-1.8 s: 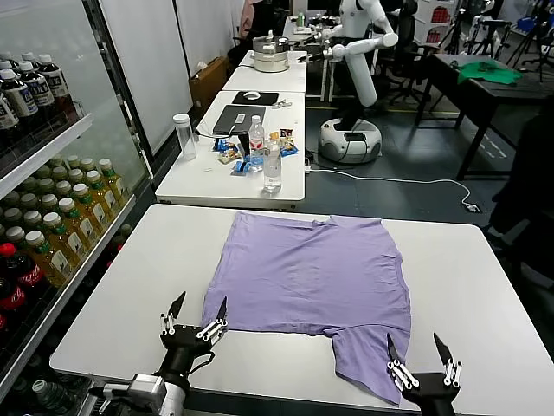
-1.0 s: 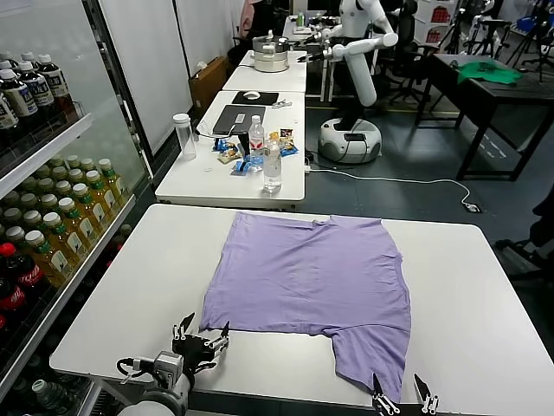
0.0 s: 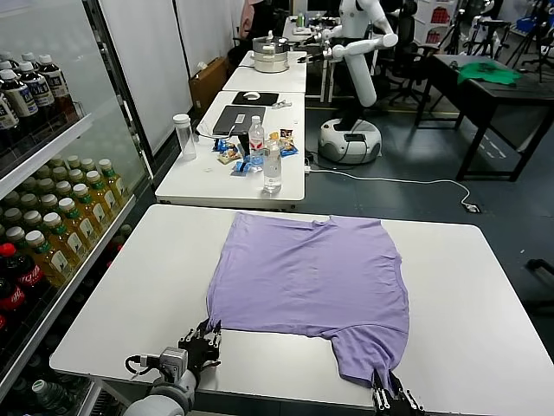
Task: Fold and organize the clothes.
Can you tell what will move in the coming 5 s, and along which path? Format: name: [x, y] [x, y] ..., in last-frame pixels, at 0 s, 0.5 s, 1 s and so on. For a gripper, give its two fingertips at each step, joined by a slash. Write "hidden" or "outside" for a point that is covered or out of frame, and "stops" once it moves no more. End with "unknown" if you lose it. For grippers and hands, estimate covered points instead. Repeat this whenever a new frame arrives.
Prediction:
purple T-shirt: [317, 285] [314, 279] [312, 273] [313, 276] [315, 281] [316, 281] [315, 277] stops
left gripper: [209, 319]/[216, 321] [210, 306]/[216, 308] [212, 294]/[216, 295] [207, 299]/[212, 301] [201, 308]/[206, 310] [203, 303]/[207, 305] [207, 290]/[213, 293] [206, 288]/[220, 294] [204, 286]/[227, 296] [209, 293]/[222, 298] [212, 299]/[217, 301]
right gripper: [376, 370]/[390, 371] [393, 344]/[403, 344] [411, 318]/[417, 317] [422, 320]/[427, 319] [430, 329]/[435, 328] [428, 319]/[433, 318] [419, 302]/[425, 300] [408, 305]/[422, 298] [397, 308]/[420, 297] [395, 320]/[411, 313] [394, 331]/[403, 328]

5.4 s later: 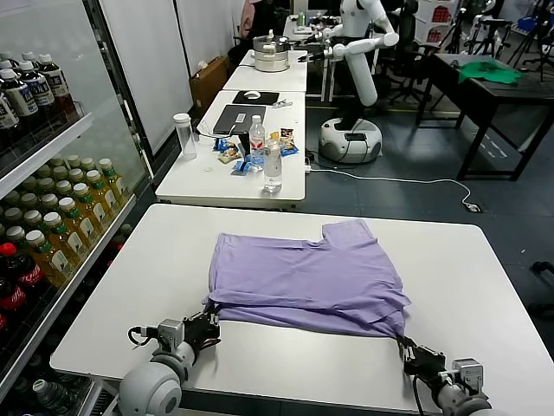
purple T-shirt: [313, 282] [318, 306] [319, 318] [318, 321] [317, 324] [317, 324] [317, 324] [316, 324] [316, 323] [319, 326] [323, 337]
left gripper: [212, 304]/[216, 306] [211, 329]/[216, 331] [204, 337]/[215, 340] [201, 304]/[224, 310] [201, 272]/[233, 280] [211, 256]/[240, 264] [219, 259]/[243, 265] [227, 263]/[239, 267] [232, 265]/[236, 267] [234, 272]/[237, 274] [235, 294]/[239, 296]
right gripper: [397, 336]/[402, 335] [412, 371]/[417, 369] [426, 371]/[435, 368] [404, 322]/[428, 319] [382, 277]/[417, 275] [364, 258]/[394, 257] [354, 253]/[381, 252] [361, 255]/[375, 254] [373, 256]/[378, 254] [391, 262]/[396, 261] [406, 285]/[411, 284]

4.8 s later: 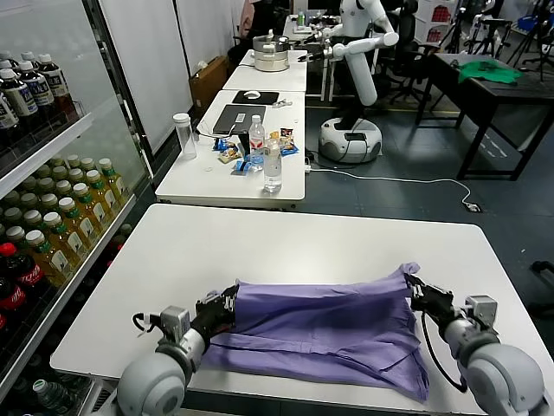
purple T-shirt: [322, 332] [325, 344] [325, 346] [324, 346] [316, 344] [264, 329] [248, 326] [244, 325] [240, 325] [231, 322] [220, 319]
left gripper: [235, 284]/[239, 286] [234, 309]/[240, 311] [223, 318]/[238, 321] [209, 324]/[236, 326] [204, 317]/[219, 319] [156, 289]/[162, 291] [139, 285]/[151, 286] [132, 289]/[154, 289] [126, 292]/[157, 292] [121, 288]/[145, 288] [116, 281]/[130, 282]
right gripper: [404, 275]/[409, 274] [409, 301]/[415, 300] [402, 312]/[421, 310] [392, 318]/[427, 316] [391, 319]/[429, 317] stops

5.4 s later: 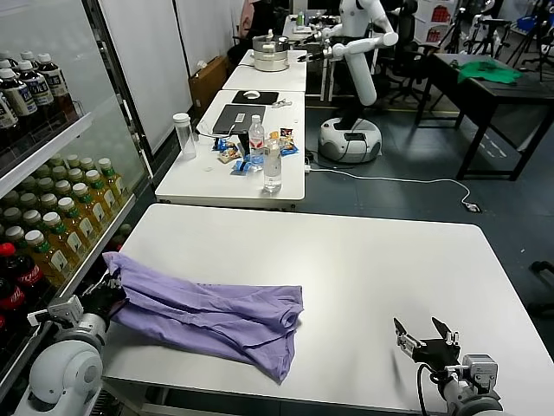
purple T-shirt: [212, 316] [231, 318] [247, 322] [249, 324] [251, 325] [251, 326] [251, 326] [237, 320] [177, 291] [135, 278] [176, 297]
left gripper: [113, 276]/[118, 277] [175, 265]/[180, 265] [229, 277]/[236, 277] [226, 279]/[245, 278] [223, 281]/[254, 279] [194, 294]/[227, 297] [199, 302]/[216, 307] [195, 299]/[200, 300] [143, 262]/[148, 264] [128, 234]/[133, 236] [197, 263]/[202, 264]

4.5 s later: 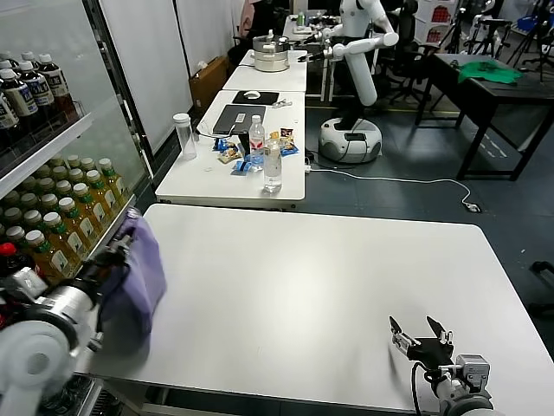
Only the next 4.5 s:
purple T-shirt: [132, 278] [179, 298] [207, 312] [214, 315] [214, 315] [216, 315] [242, 307] [298, 288] [327, 282] [331, 282]
left gripper: [128, 232]/[133, 234] [202, 265]/[207, 266] [239, 285]/[260, 289] [205, 291]/[241, 294] [165, 297]/[206, 296] [152, 301]/[193, 299] [156, 303]/[197, 300] [163, 304]/[203, 301] [170, 300]/[210, 298] [183, 294]/[222, 295]
right gripper: [390, 315]/[427, 315] [390, 312]/[427, 313] [379, 305]/[417, 305] [322, 302]/[356, 300] [266, 309]/[298, 309] [254, 315]/[276, 315] [289, 305]/[298, 303] [342, 277]/[347, 275] [385, 257]/[404, 252] [401, 285]/[440, 280]

